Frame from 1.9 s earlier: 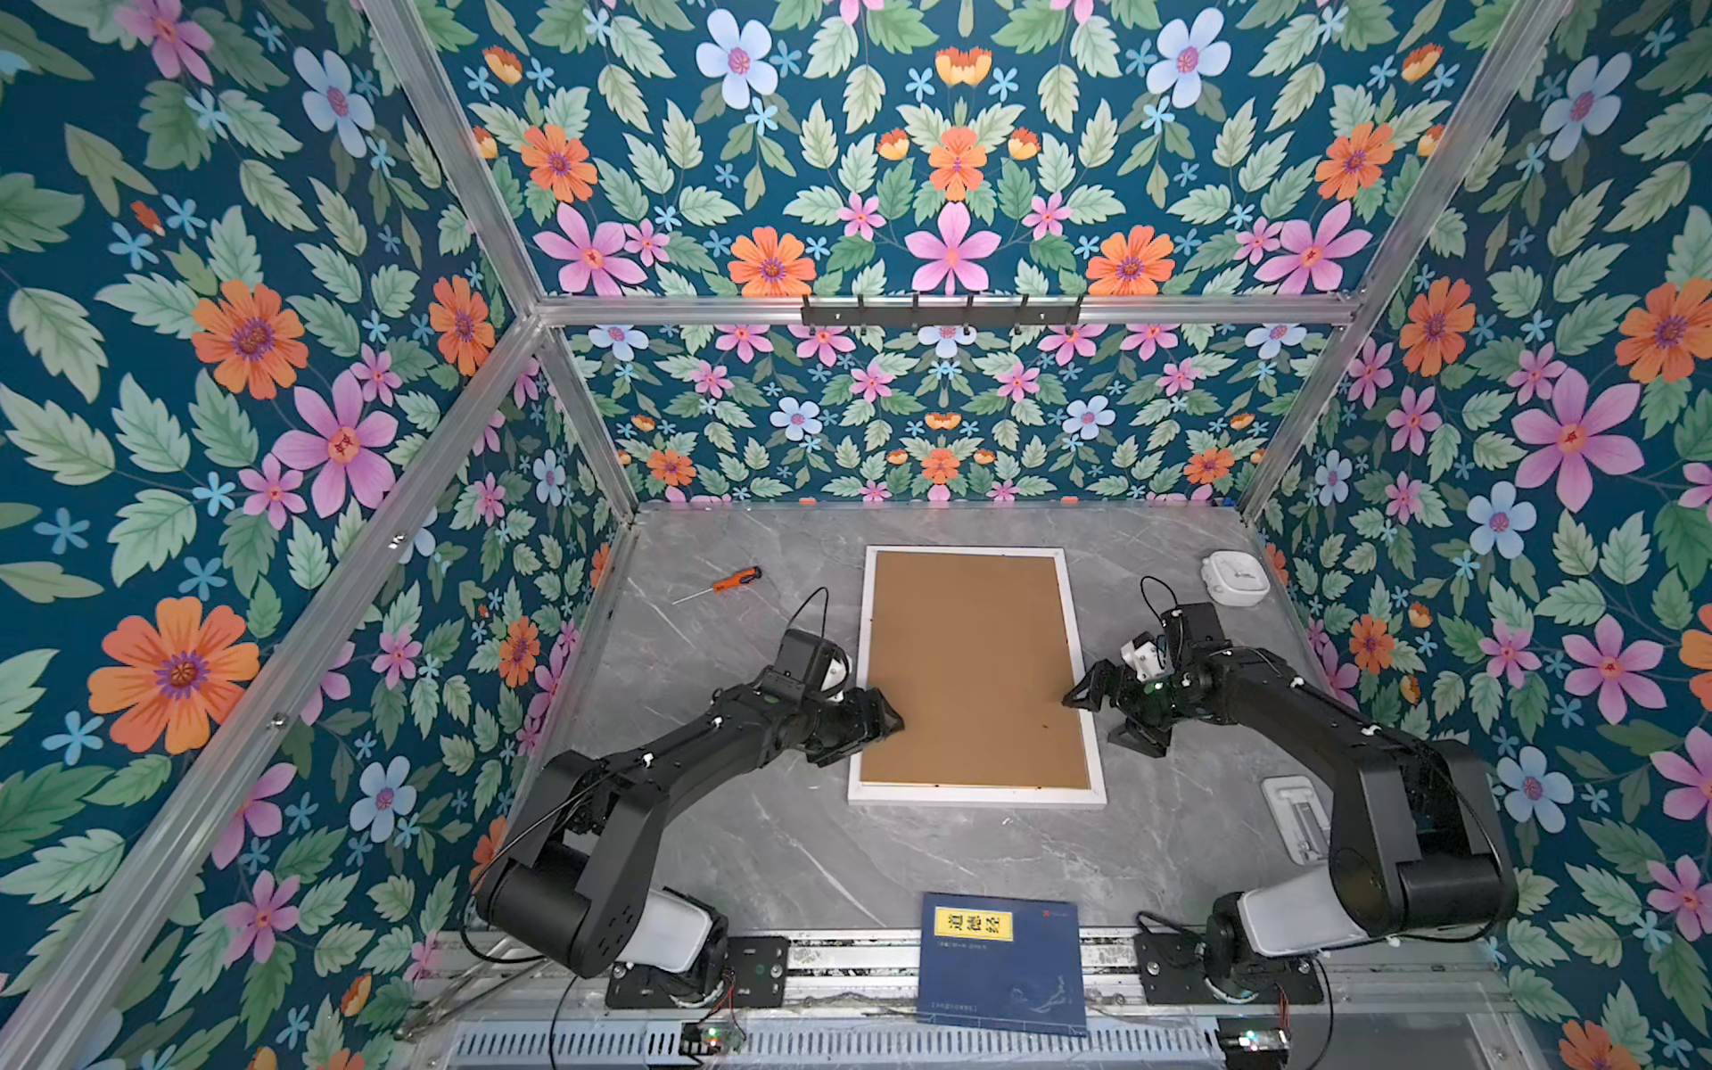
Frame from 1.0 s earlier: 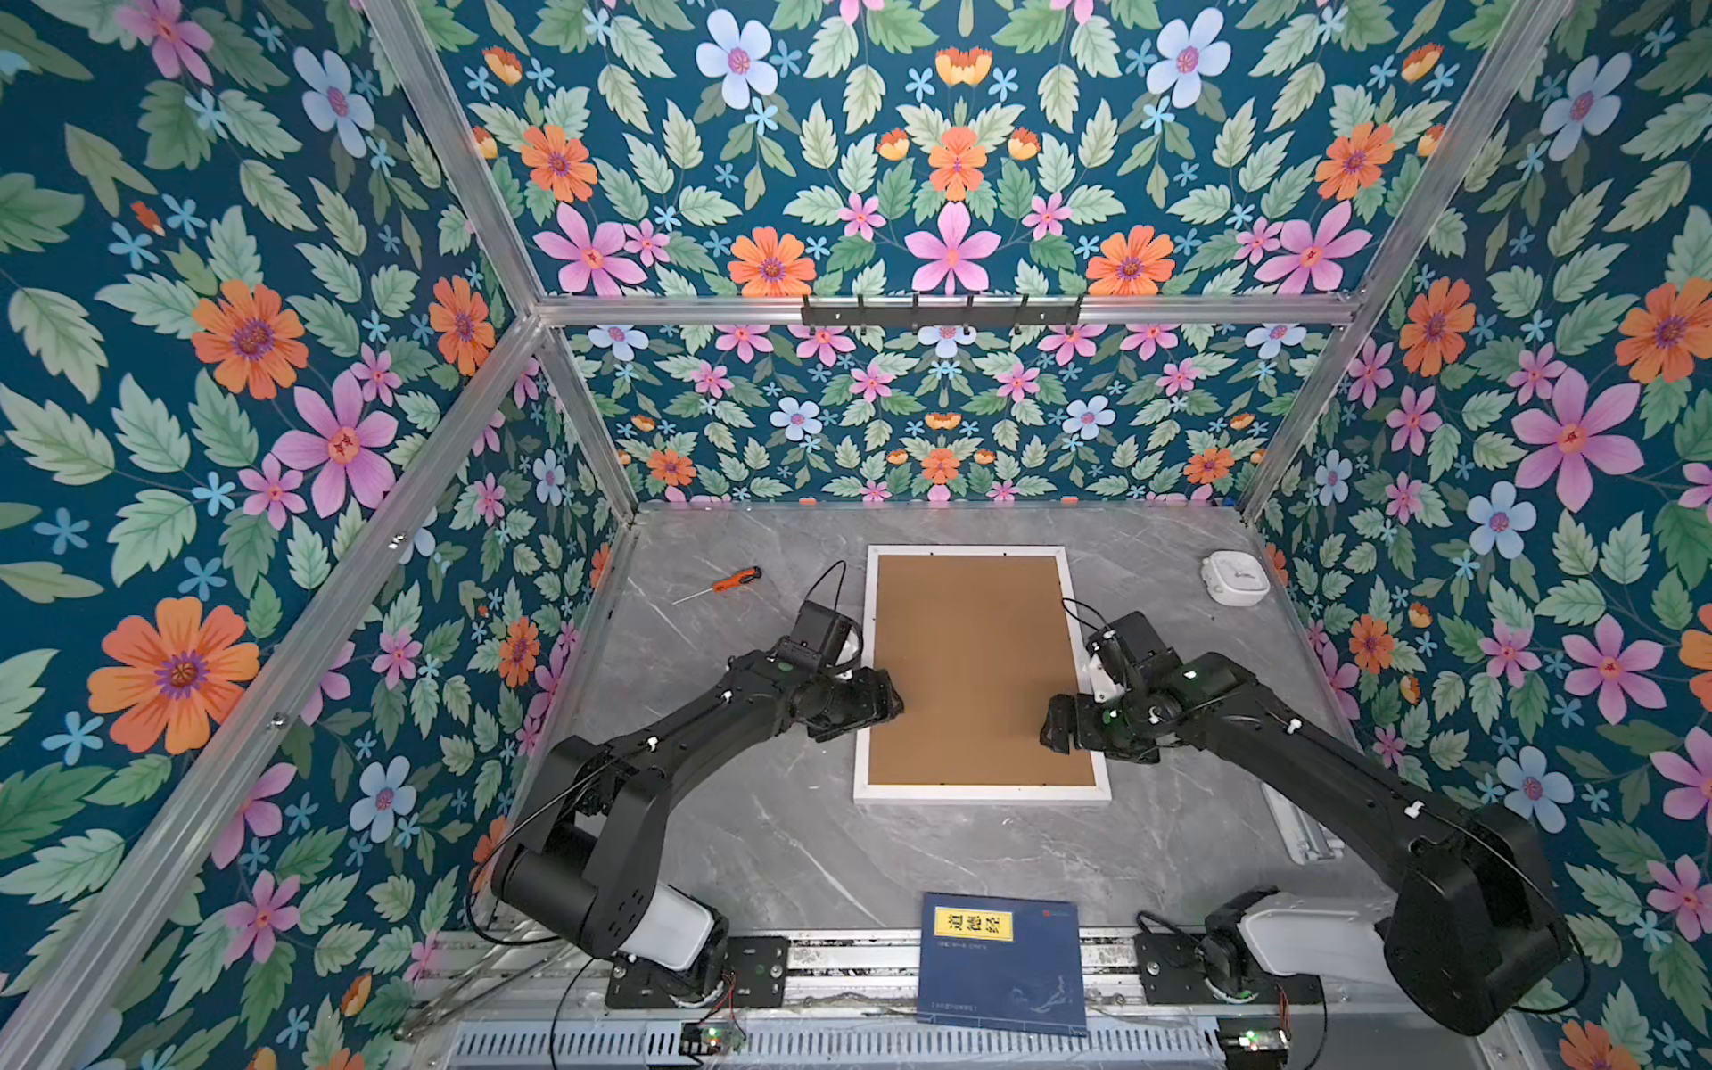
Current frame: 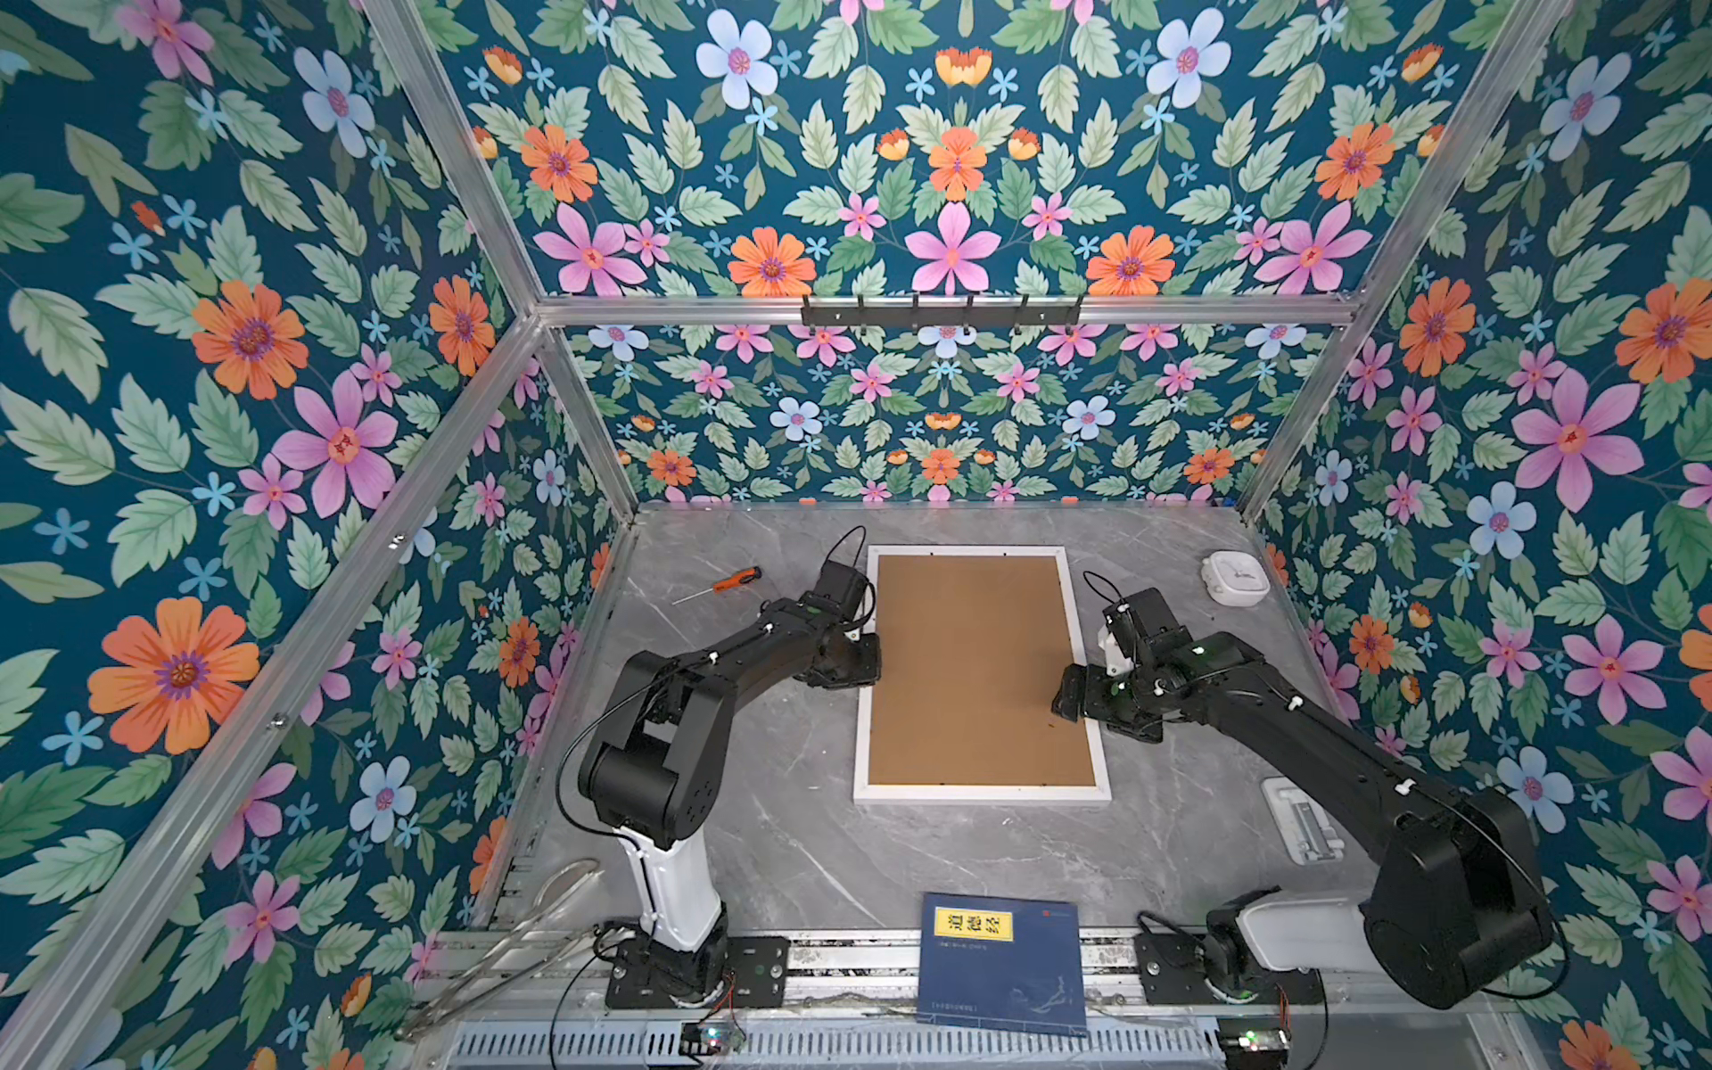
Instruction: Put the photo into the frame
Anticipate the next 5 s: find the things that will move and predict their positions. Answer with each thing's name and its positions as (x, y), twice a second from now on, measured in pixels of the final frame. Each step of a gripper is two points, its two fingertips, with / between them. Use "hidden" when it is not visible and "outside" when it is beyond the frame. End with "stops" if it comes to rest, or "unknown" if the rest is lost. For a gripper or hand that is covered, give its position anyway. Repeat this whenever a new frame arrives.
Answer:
white picture frame with brown backing: (974, 674) (971, 677) (959, 693) (942, 714) stops
robot's left gripper: (858, 676)/(874, 674) (859, 677)/(871, 676) (839, 704)/(847, 703) (816, 728)/(844, 726) (820, 745)/(838, 744) stops
robot's right gripper: (1054, 707)/(1109, 723) (1055, 708)/(1120, 724) (1068, 702)/(1116, 718) (1041, 719)/(1082, 736) (1024, 751)/(1063, 764) (1021, 751)/(1059, 763) (1017, 751)/(1055, 763) (1017, 755)/(1055, 766) (1010, 756)/(1047, 765) (1010, 698)/(1049, 707) (1015, 665)/(1054, 677)

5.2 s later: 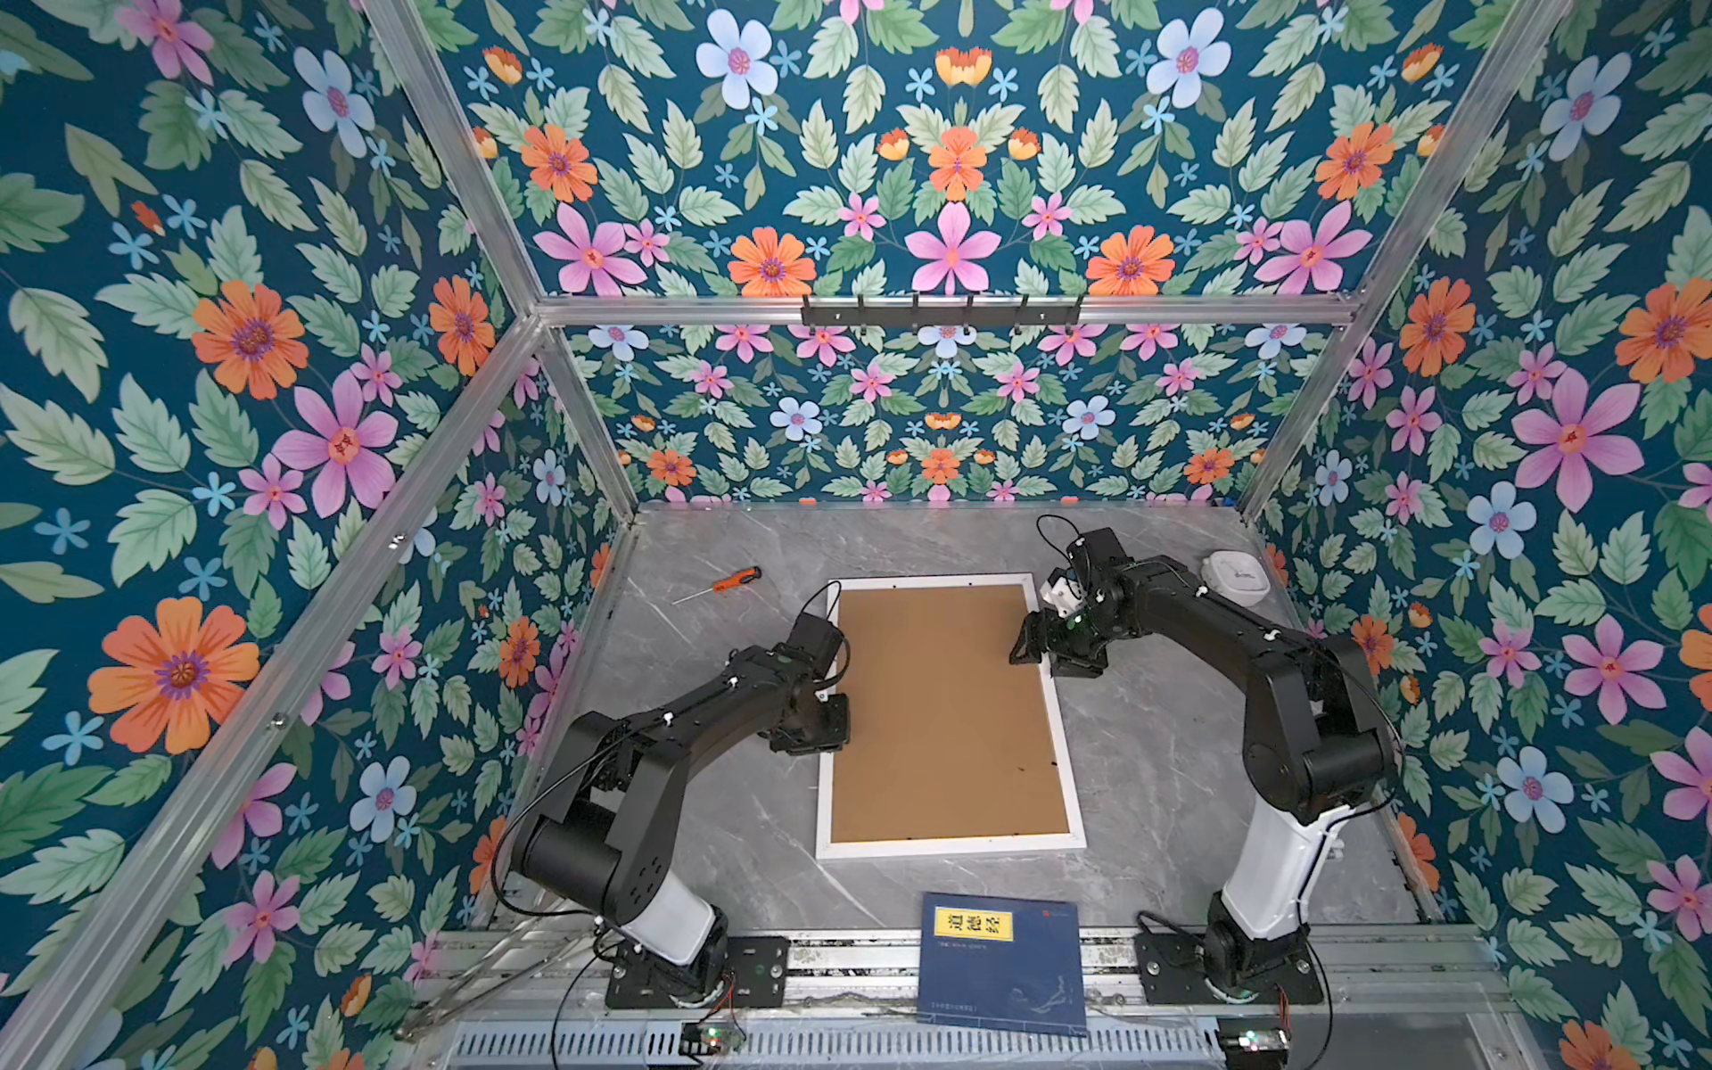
robot's right gripper: (1013, 658)/(1051, 670) (1008, 662)/(1046, 674) (1004, 661)/(1040, 674) (1001, 663)/(1038, 675) (995, 665)/(1032, 675) (1007, 635)/(1044, 645) (1016, 623)/(1055, 634) (1018, 584)/(1057, 596) (1010, 583)/(1047, 595) (1003, 598)/(1038, 613) (997, 597)/(1031, 612)

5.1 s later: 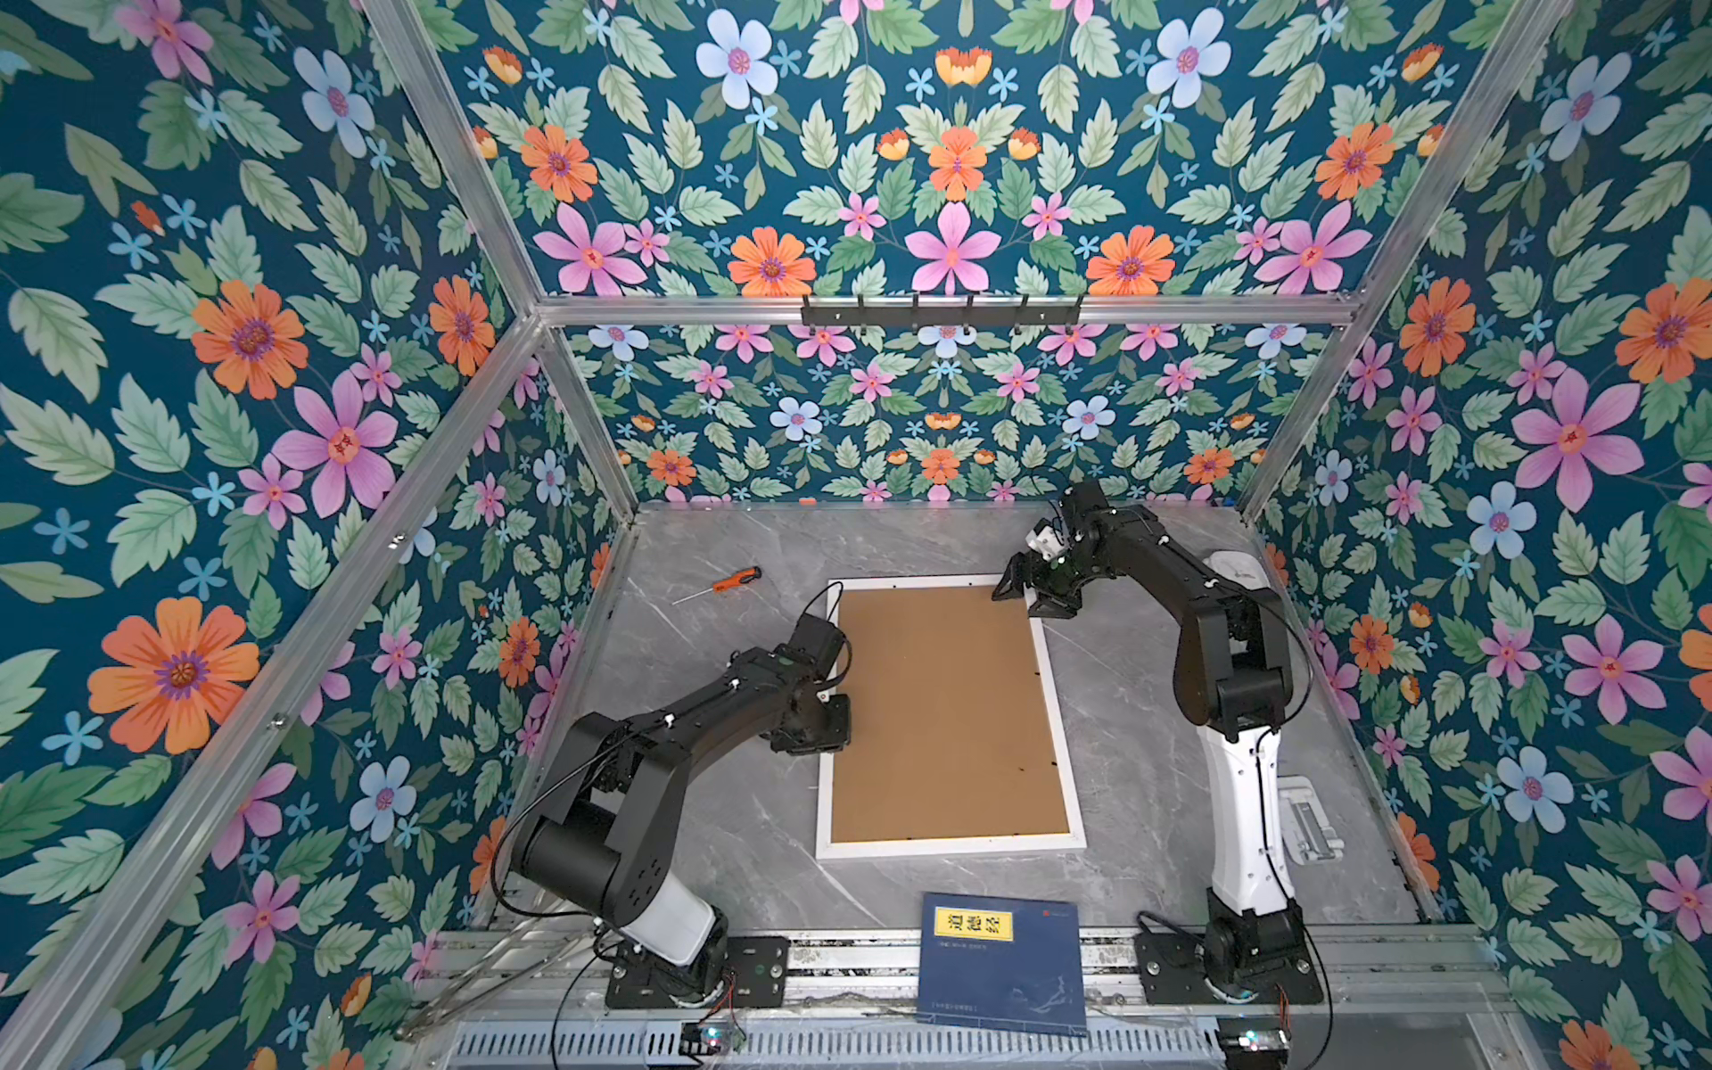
robot's right gripper: (995, 597)/(1029, 612) (990, 600)/(1024, 614) (1010, 599)/(1048, 611) (1031, 691)/(1077, 695) (1036, 735)/(1085, 739) (1006, 785)/(1053, 799) (1035, 819)/(1093, 815) (1044, 829)/(1110, 826) stops

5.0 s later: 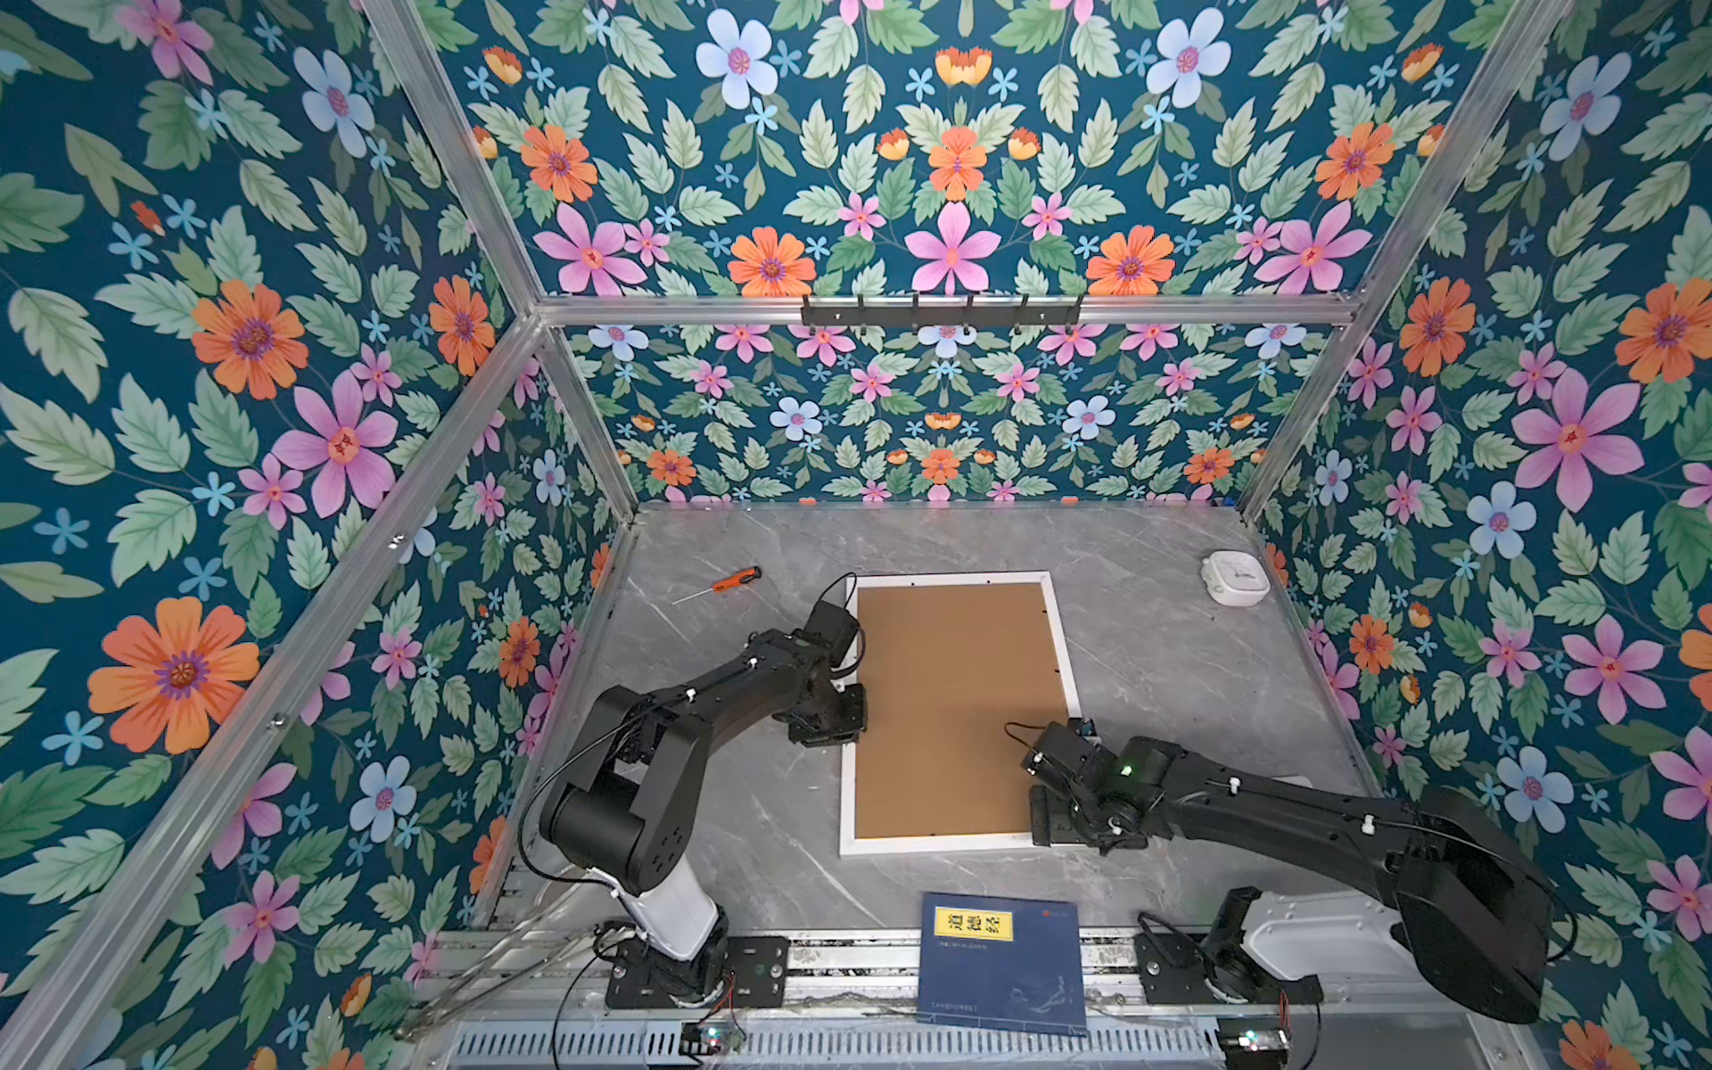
robot's right gripper: (1041, 829)/(1106, 830) (1038, 820)/(1103, 822) (1029, 747)/(1088, 756) (1019, 635)/(1064, 646) (983, 582)/(1015, 594) (972, 558)/(1000, 572) (968, 557)/(990, 572) (969, 561)/(988, 575) (970, 567)/(989, 579) (972, 572)/(990, 582) (973, 582)/(991, 596)

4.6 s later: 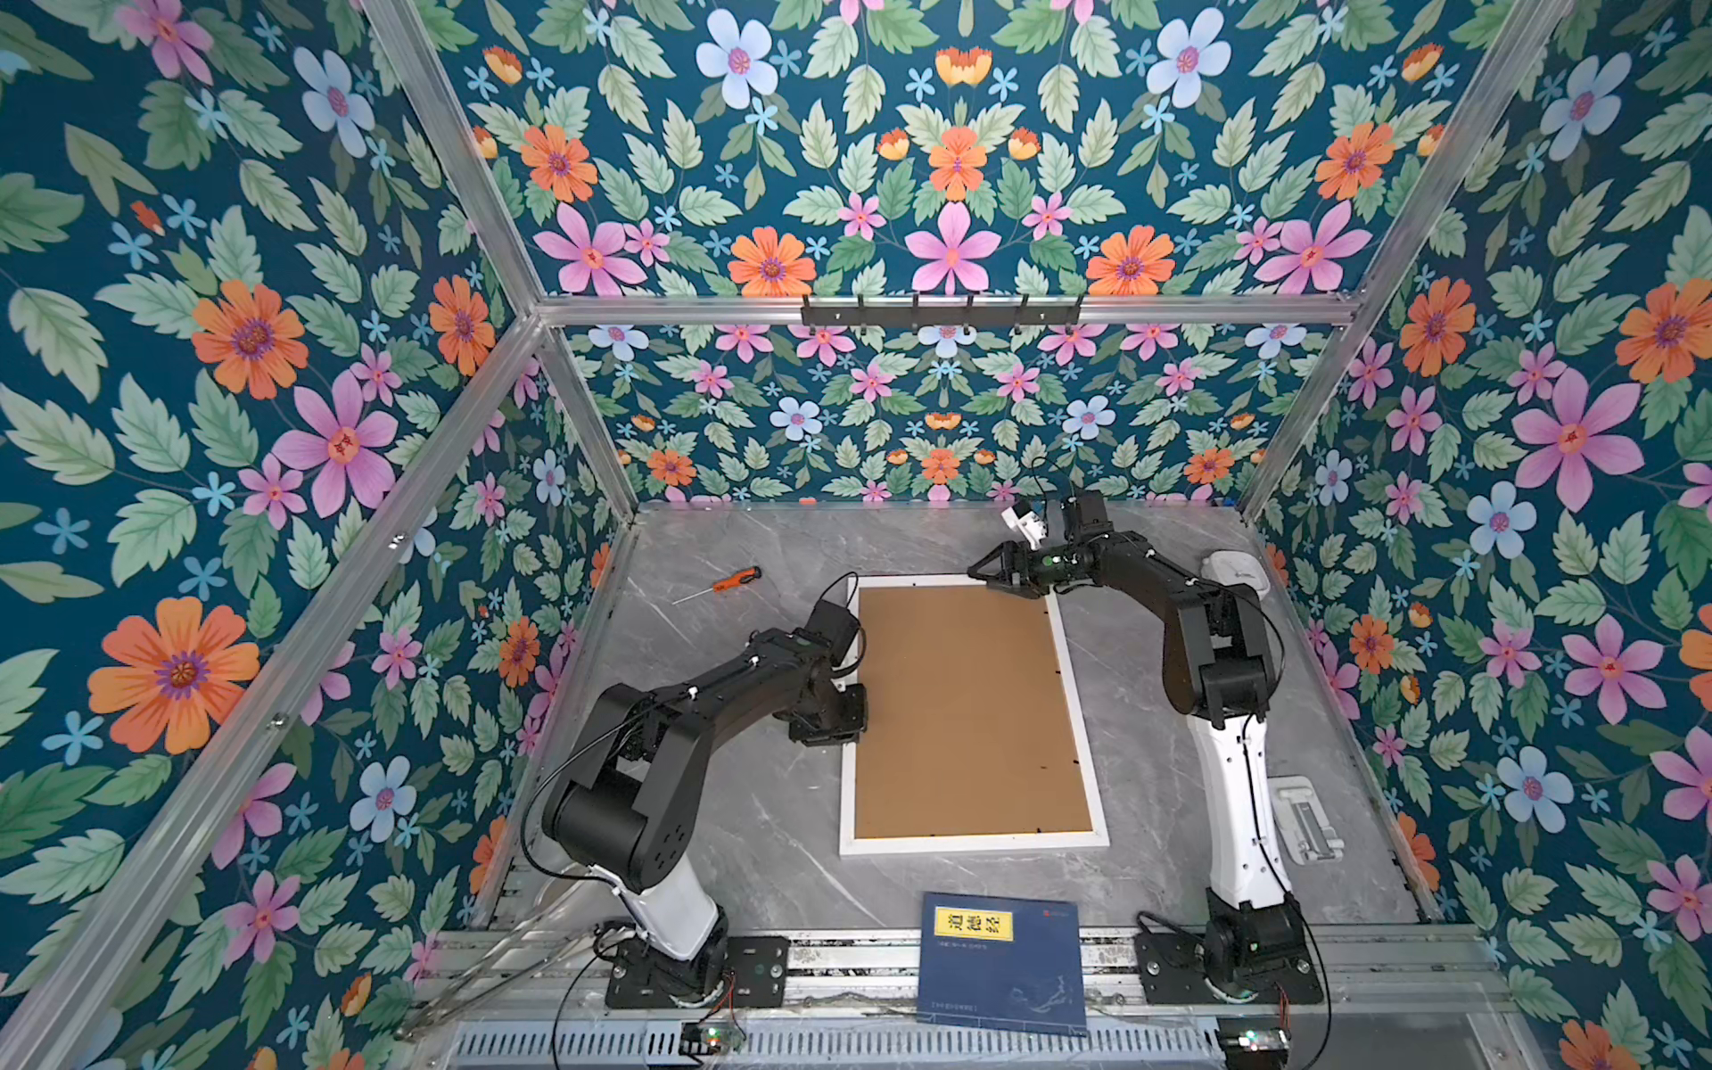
robot's left gripper: (844, 746)/(855, 745) (845, 747)/(856, 745) (843, 740)/(860, 738) (831, 727)/(859, 724) (835, 733)/(870, 728) (844, 758)/(883, 750) (844, 777)/(883, 768) (856, 782)/(893, 772) stops
robot's right gripper: (972, 576)/(990, 587) (976, 582)/(996, 597) (1006, 582)/(1033, 598) (1061, 669)/(1098, 684) (1075, 718)/(1104, 728) (1066, 726)/(1093, 732) stops

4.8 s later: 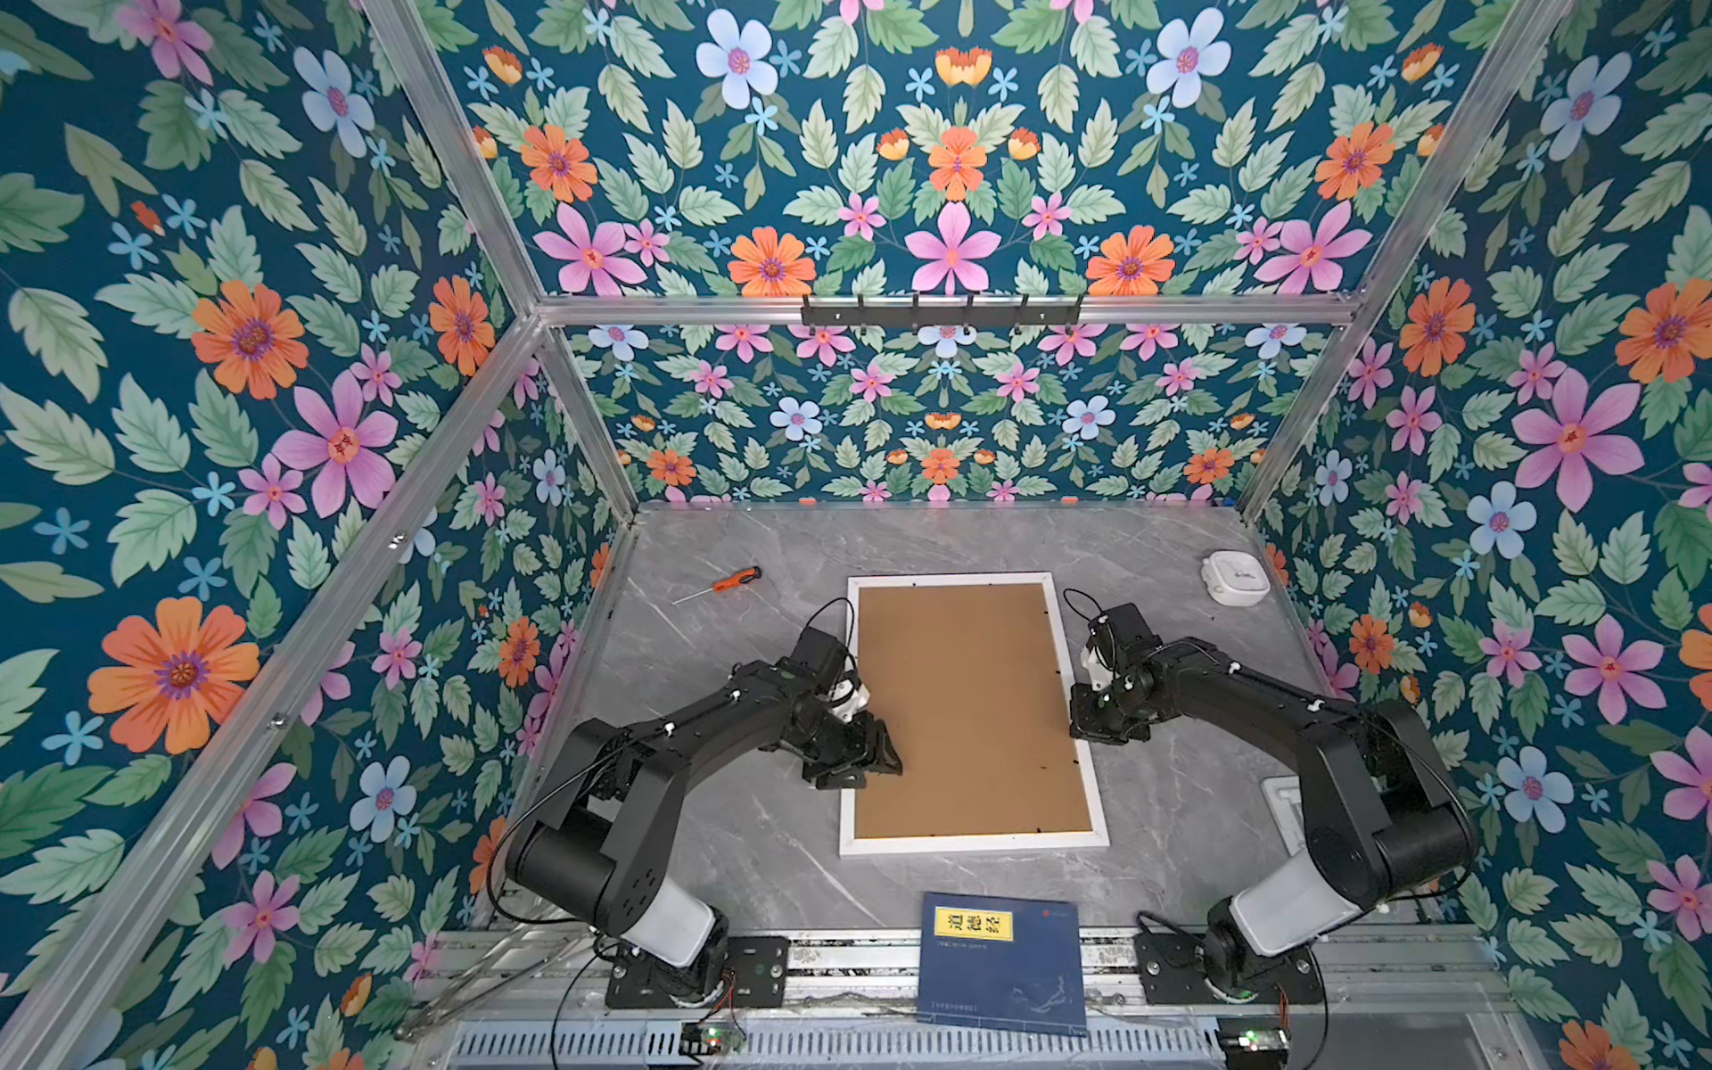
robot's left gripper: (867, 782)/(901, 770) (864, 727)/(897, 717) (850, 697)/(884, 688) (855, 688)/(887, 679) (858, 692)/(889, 682) (862, 694)/(892, 684) (873, 695)/(901, 686) (872, 661)/(899, 652) (854, 623)/(882, 613) stops

